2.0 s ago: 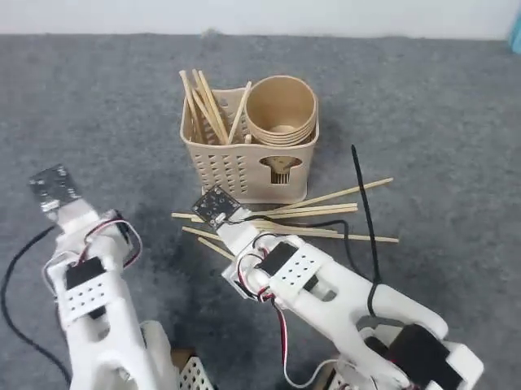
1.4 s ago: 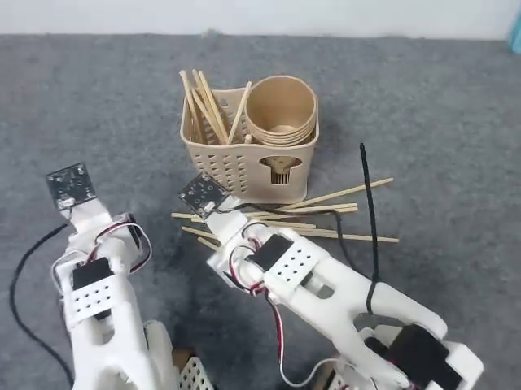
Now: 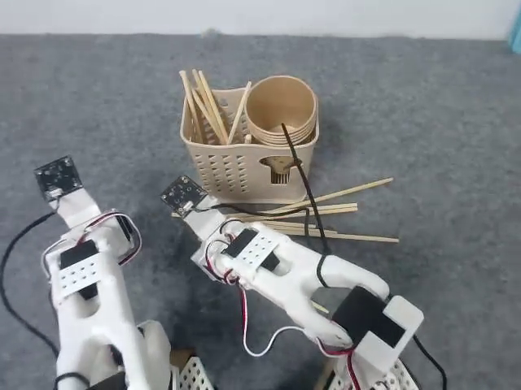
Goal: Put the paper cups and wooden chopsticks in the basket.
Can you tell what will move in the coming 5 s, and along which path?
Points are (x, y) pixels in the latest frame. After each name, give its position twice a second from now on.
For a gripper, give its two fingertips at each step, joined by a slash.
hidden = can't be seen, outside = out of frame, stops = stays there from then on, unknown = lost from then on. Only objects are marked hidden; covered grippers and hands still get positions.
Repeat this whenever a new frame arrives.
wooden chopstick: (263, 275) (264, 292) (265, 310) (269, 314) (279, 296) (253, 228) (224, 153) (215, 110) (224, 96) (234, 118) (241, 123)
right gripper: (224, 256)/(229, 251) (223, 268)/(228, 264) (222, 281)/(227, 276) (224, 280)/(229, 275) (230, 258)/(237, 254) (226, 195)/(235, 191) (218, 131)/(230, 130) (214, 82)/(228, 82) (214, 56)/(224, 53) (222, 88)/(243, 78) (260, 153)/(292, 140)

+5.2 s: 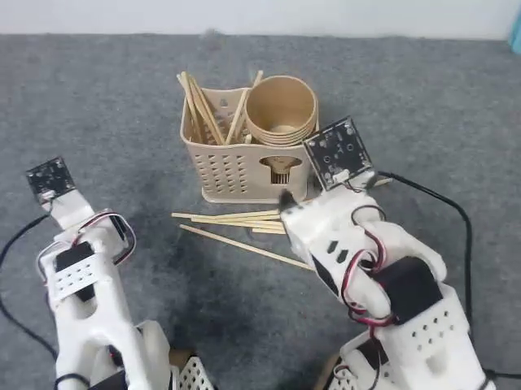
beige perforated basket: (249, 148) (249, 148) (249, 148) (249, 148) (249, 148) (249, 148) (249, 148) (249, 148) (249, 148) (272, 148) (279, 151)
stack of brown paper cups: (282, 114) (282, 114) (282, 114) (282, 114) (282, 114) (282, 114) (282, 114) (282, 114) (282, 114) (305, 112) (311, 112)
wooden chopstick: (242, 122) (242, 122) (242, 122) (242, 122) (242, 122) (242, 122) (242, 122) (242, 122) (242, 122) (259, 125) (265, 127)
wooden chopstick: (251, 249) (251, 249) (251, 249) (251, 249) (251, 249) (251, 249) (250, 250) (250, 250) (257, 254) (261, 263) (260, 265)
left gripper: (103, 241)/(122, 227) (117, 242)/(138, 236) (133, 243)/(156, 243) (153, 242)/(178, 240) (167, 242)/(191, 231) (172, 239)/(195, 229) (171, 237)/(193, 228) (170, 237)/(192, 229) (178, 243)/(198, 241) (193, 256)/(211, 259) (180, 245)/(198, 250)
right gripper: (284, 190)/(317, 178) (326, 231)/(355, 220) (359, 264)/(385, 254) (357, 268)/(381, 259) stops

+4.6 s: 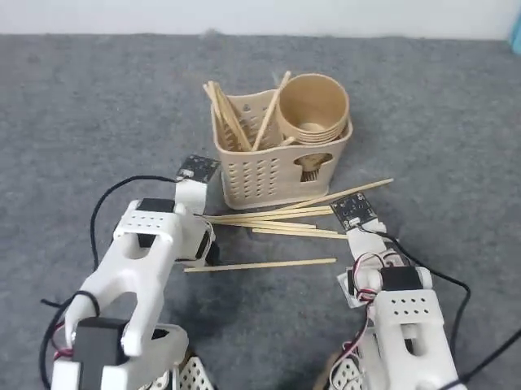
wooden chopstick: (260, 265) (260, 265) (260, 265) (260, 265) (260, 265) (260, 265) (258, 256) (260, 256) (263, 261) (266, 267) (269, 273)
left gripper: (195, 258)/(214, 263) (176, 241)/(195, 246) (156, 253)/(173, 266) (186, 260)/(197, 281) (200, 261)/(211, 283) (207, 260)/(221, 281) (211, 270)/(217, 278) (208, 277)/(211, 282) (223, 272)/(228, 280) (242, 265)/(251, 276) (262, 258)/(274, 271)

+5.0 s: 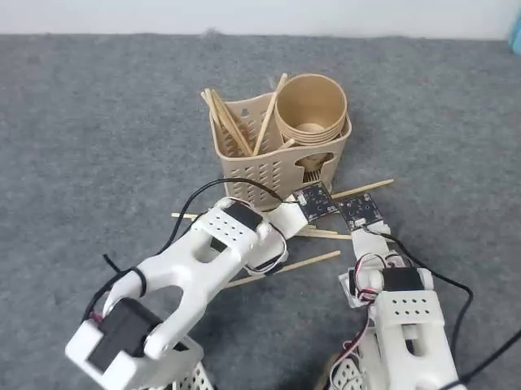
wooden chopstick: (269, 273) (269, 277) (269, 280) (268, 279) (265, 279) (262, 278) (230, 244) (191, 155) (158, 54) (205, 76) (223, 112)
left gripper: (262, 258)/(274, 271) (269, 263)/(279, 279) (278, 267)/(285, 284) (290, 268)/(295, 278) (288, 269)/(292, 276) (287, 269)/(290, 274) (268, 237)/(274, 242) (193, 130)/(204, 131) (137, 34)/(150, 32) (182, 54)/(191, 51) (196, 85)/(214, 79)
right gripper: (357, 269)/(382, 260) (377, 266)/(401, 263) (398, 263)/(421, 266) (418, 260)/(440, 271) (418, 260)/(440, 271) (418, 260)/(440, 271) (417, 259)/(438, 270) (414, 259)/(435, 268) (413, 258)/(435, 267) (409, 256)/(431, 266) (409, 256)/(431, 266)

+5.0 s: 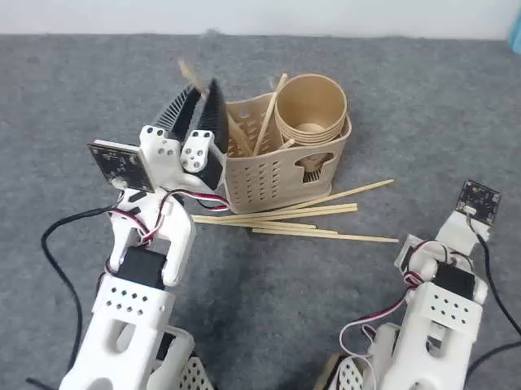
wooden chopstick: (223, 112) (231, 128) (235, 138) stops
wooden chopstick: (327, 197) (327, 197) (327, 197) (327, 197) (327, 197) (327, 197) (327, 200) (325, 218) (323, 244) (322, 253) (321, 260)
wooden chopstick: (326, 236) (326, 236) (326, 236) (326, 236) (326, 236) (326, 236) (326, 236) (325, 239) (322, 255) (322, 262) (322, 268)
wooden chopstick: (286, 211) (286, 211) (286, 211) (286, 211) (286, 211) (286, 211) (286, 212) (284, 219) (278, 232) (275, 239) (272, 244)
wooden chopstick: (287, 215) (287, 215) (287, 215) (287, 215) (287, 215) (287, 215) (286, 216) (285, 223) (283, 238) (279, 247) (277, 253)
left gripper: (196, 85)/(214, 79) (117, 98)/(154, 85) (74, 139)/(118, 119) (90, 198)/(128, 175) (104, 217)/(138, 196) (103, 222)/(133, 202) stops
right gripper: (409, 256)/(431, 266) (406, 255)/(428, 264) (399, 254)/(422, 261) (388, 246)/(413, 251) (376, 226)/(402, 232) (361, 199)/(384, 205) (344, 195)/(366, 200) (340, 217)/(361, 220) (337, 249)/(358, 248) (335, 261)/(356, 256) (331, 270)/(352, 262)

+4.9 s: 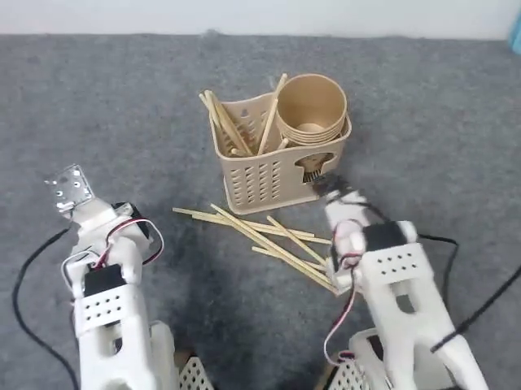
wooden chopstick: (321, 260) (321, 260) (320, 260) (320, 259) (324, 233) (323, 173) (326, 107) (291, 67) hidden hidden hidden
right gripper: (334, 271)/(355, 263) (319, 266)/(338, 257) (309, 263)/(324, 253) (316, 261)/(323, 256) (321, 237)/(329, 232) (316, 174)/(326, 171) (318, 112)/(329, 112) (284, 70)/(295, 69) (256, 66)/(271, 61) (256, 113)/(276, 103) (262, 179)/(285, 165)

